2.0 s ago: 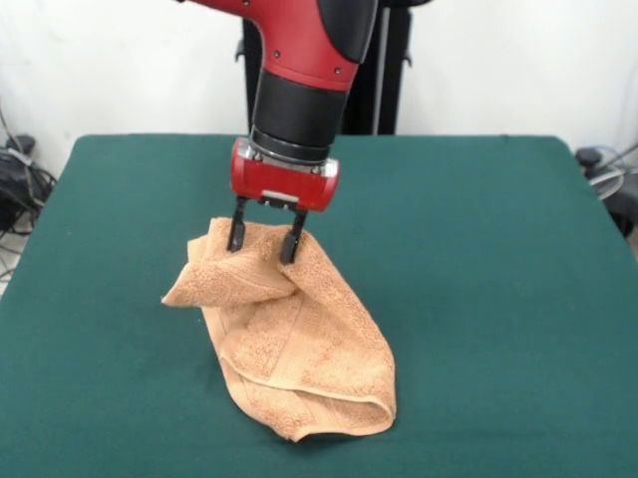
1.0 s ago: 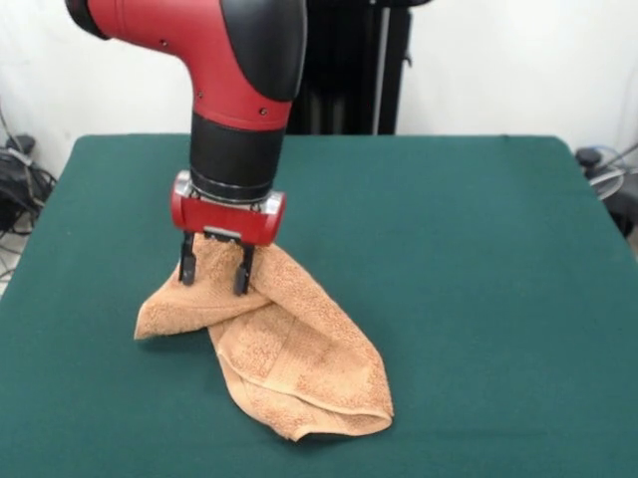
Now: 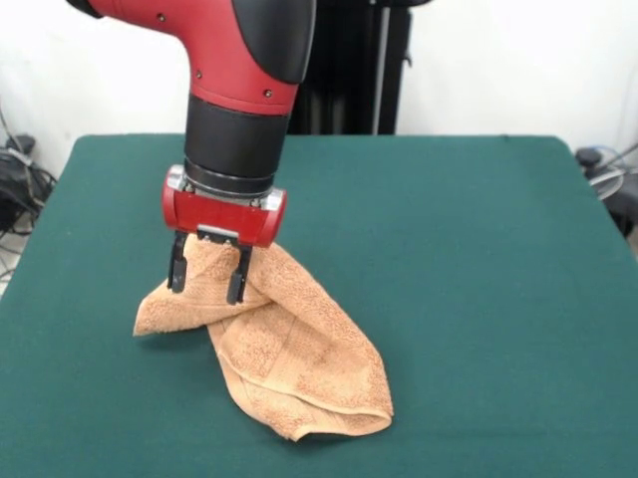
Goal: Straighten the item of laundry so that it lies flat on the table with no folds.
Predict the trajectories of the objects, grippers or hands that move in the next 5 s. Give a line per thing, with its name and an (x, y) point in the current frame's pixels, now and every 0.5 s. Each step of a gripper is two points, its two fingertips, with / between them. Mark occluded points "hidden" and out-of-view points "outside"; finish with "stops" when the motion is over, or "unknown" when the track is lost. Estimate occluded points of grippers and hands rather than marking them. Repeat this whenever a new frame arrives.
orange towel: (278, 338) (278, 338) (279, 339) (279, 339) (280, 339) (281, 341) (280, 343) (276, 343) (283, 338) (303, 324) (326, 305)
gripper: (229, 300)/(186, 292) (228, 326)/(188, 319) (240, 333)/(201, 327) (243, 336)/(204, 330) (253, 341)/(213, 336) (285, 365)/(245, 361) (282, 373)/(242, 370) (263, 372)/(262, 372) (263, 372)/(262, 372) (305, 326)/(304, 326) (364, 249)/(364, 249)

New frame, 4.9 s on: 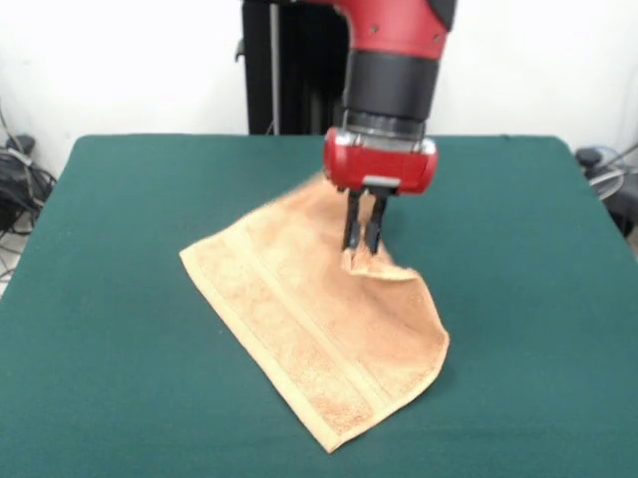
orange towel: (326, 306) (325, 302) (322, 293) (321, 285) (320, 279) (318, 276) (321, 285) (327, 295) (331, 299) stops
gripper: (364, 251)/(363, 251) (354, 230)/(353, 230) (374, 197)/(373, 197) (392, 181)/(391, 181) (380, 175)/(379, 174) (367, 173)/(366, 173) (367, 174)/(366, 174) (367, 179)/(333, 171) (364, 177)/(329, 167) (342, 190)/(307, 182) (303, 230)/(270, 226)

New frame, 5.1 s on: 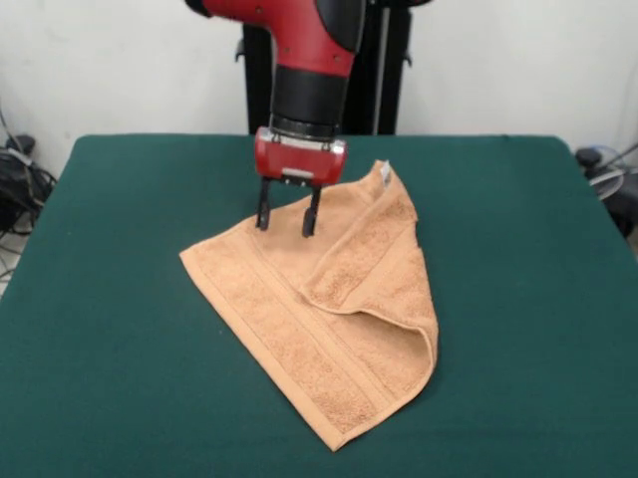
gripper: (303, 232)/(270, 227) (345, 236)/(312, 233) (383, 209)/(347, 207) (393, 209)/(358, 207) (382, 213)/(346, 211) (369, 216)/(333, 214) (380, 228)/(345, 227) (375, 227)/(341, 227) (361, 230)/(326, 228) (367, 257)/(332, 256) (364, 278)/(330, 277)

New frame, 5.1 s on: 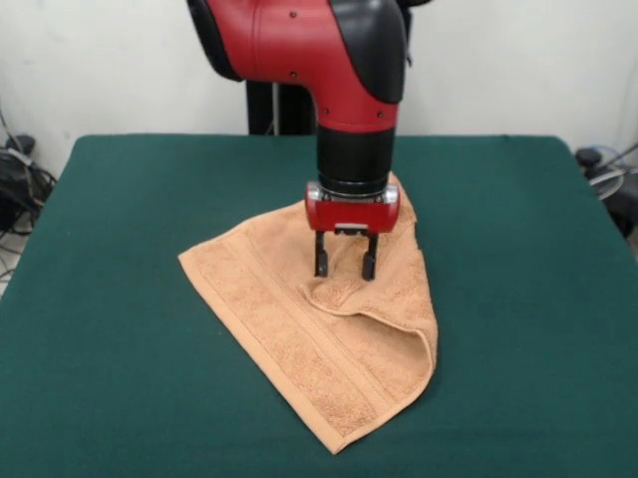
orange towel: (330, 302) (330, 302) (328, 302) (328, 302) (350, 305) (362, 314) (327, 317) (318, 324) (318, 324) (315, 325) (311, 327)
gripper: (364, 278)/(330, 277) (362, 279)/(333, 279) (346, 280)/(344, 280) (347, 280)/(344, 280) (366, 269)/(364, 269) (391, 256)/(388, 256) (358, 255)/(356, 255) (352, 257)/(315, 252) (350, 257)/(313, 253) (302, 307)/(266, 303) (297, 318)/(261, 314)

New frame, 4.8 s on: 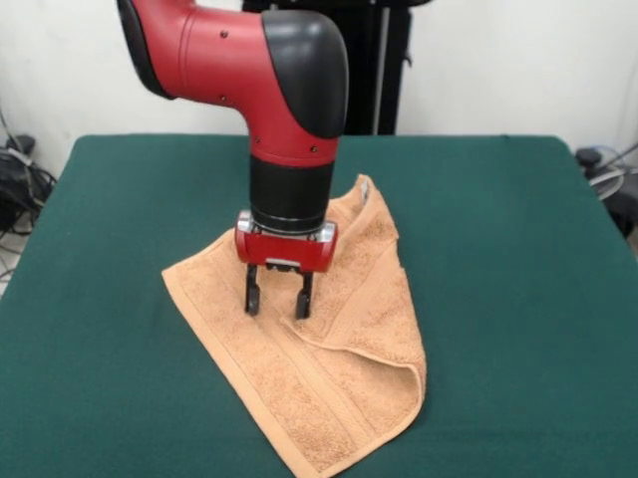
orange towel: (311, 327) (311, 327) (314, 328) (314, 328) (314, 328) (314, 328) (315, 328) (323, 323) (324, 320) (331, 318) (339, 319)
gripper: (297, 318)/(261, 314) (298, 318)/(261, 314) (321, 316)/(284, 312) (330, 316)/(293, 313) (323, 315)/(297, 313) (310, 315)/(310, 315) (317, 309)/(317, 309) (408, 235)/(408, 235) (421, 208)/(421, 208) (459, 215)/(459, 215) (494, 251)/(494, 251)

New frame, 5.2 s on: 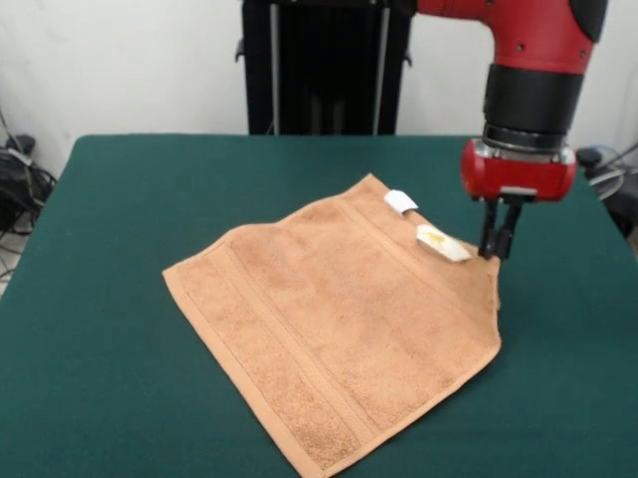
gripper: (495, 258)/(495, 258) (505, 264)/(468, 261) (488, 267)/(450, 263) (452, 209)/(412, 205) (473, 126)/(431, 124) (455, 57)/(409, 56) (374, 99)/(330, 94) (342, 170)/(300, 163) (325, 193)/(285, 187) (314, 200)/(276, 194) (313, 199)/(275, 194)

